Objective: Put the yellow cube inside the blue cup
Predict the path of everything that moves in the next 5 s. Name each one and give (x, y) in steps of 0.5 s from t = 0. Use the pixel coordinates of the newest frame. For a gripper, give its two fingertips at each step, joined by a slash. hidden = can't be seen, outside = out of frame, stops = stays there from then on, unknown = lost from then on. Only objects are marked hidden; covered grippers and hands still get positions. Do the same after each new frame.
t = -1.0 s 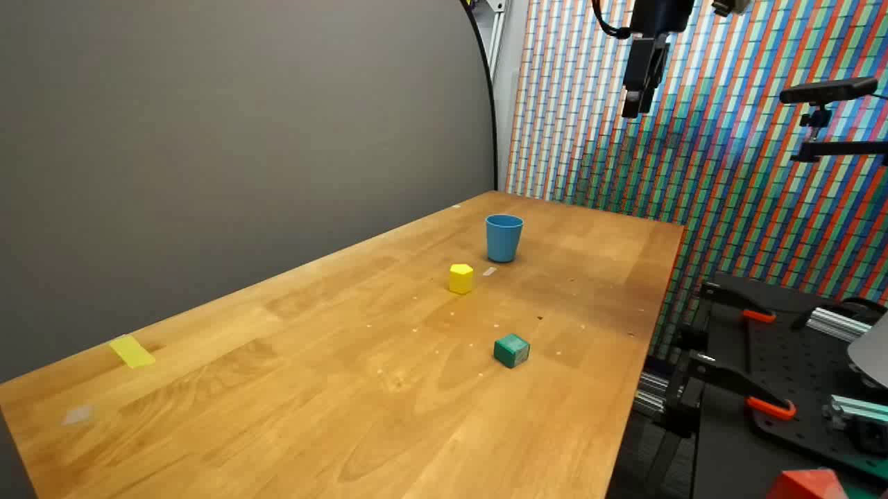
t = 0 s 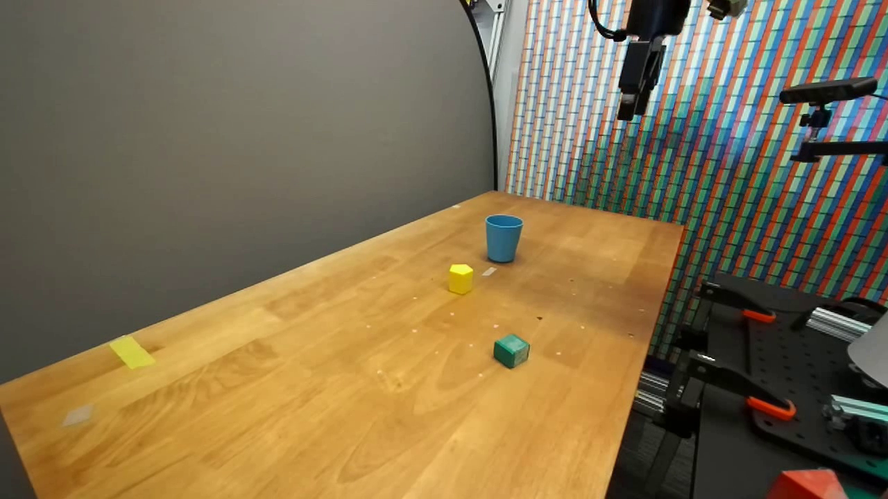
yellow block: (461, 279) (461, 279) (461, 279) (461, 279) (461, 279) (462, 276) (463, 231) (487, 211) (513, 195) hidden hidden
gripper: (637, 115)/(626, 121) (578, 157)/(567, 169) (517, 203)/(506, 218) (483, 239)/(470, 257) (471, 266)/(457, 285) (463, 273)/(456, 284) (464, 240)/(456, 248) (486, 175)/(475, 182) (517, 198)/(506, 205) (517, 217)/(505, 225) (504, 201)/(482, 213)

